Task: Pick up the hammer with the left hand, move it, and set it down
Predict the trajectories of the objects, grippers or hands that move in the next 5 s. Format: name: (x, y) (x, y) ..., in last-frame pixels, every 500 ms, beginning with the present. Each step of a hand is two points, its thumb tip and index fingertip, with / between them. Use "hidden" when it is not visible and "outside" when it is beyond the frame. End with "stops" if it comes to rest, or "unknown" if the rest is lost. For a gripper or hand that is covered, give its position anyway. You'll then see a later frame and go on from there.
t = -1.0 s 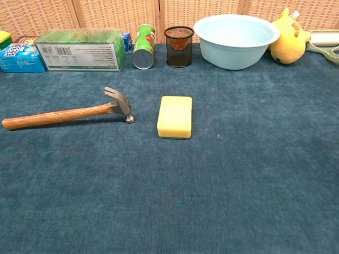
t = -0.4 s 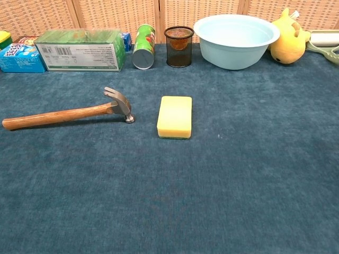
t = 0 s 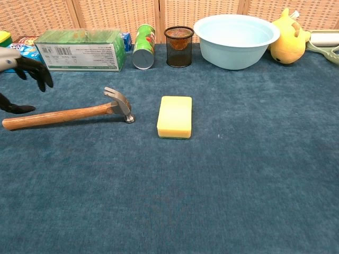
claw hammer with wooden handle: (75, 113) (75, 113) (75, 113) (75, 113) (76, 112) (73, 104) (71, 92) (74, 83) (91, 76) (108, 81) (114, 81)
left robot hand: (35, 108)/(52, 87) (73, 119)/(87, 100) (76, 122)/(90, 108) (74, 122)/(88, 111) (78, 120)/(91, 109) (79, 113)/(92, 110) (77, 102)/(89, 99) (76, 92)/(88, 87) (96, 86)/(107, 83) (117, 89)/(126, 89) (124, 89)/(133, 89)

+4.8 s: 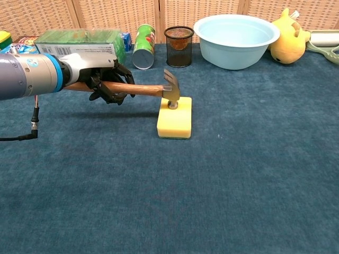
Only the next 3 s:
claw hammer with wooden handle: (114, 88) (114, 70) (115, 85) (99, 86) (69, 93) (59, 116) (62, 130)
left robot hand: (125, 95)/(133, 96) (122, 79)/(131, 79) (125, 93)/(133, 95) (109, 95)/(116, 96) (76, 101)/(84, 102) (66, 115)/(79, 84) (37, 111)/(51, 50)

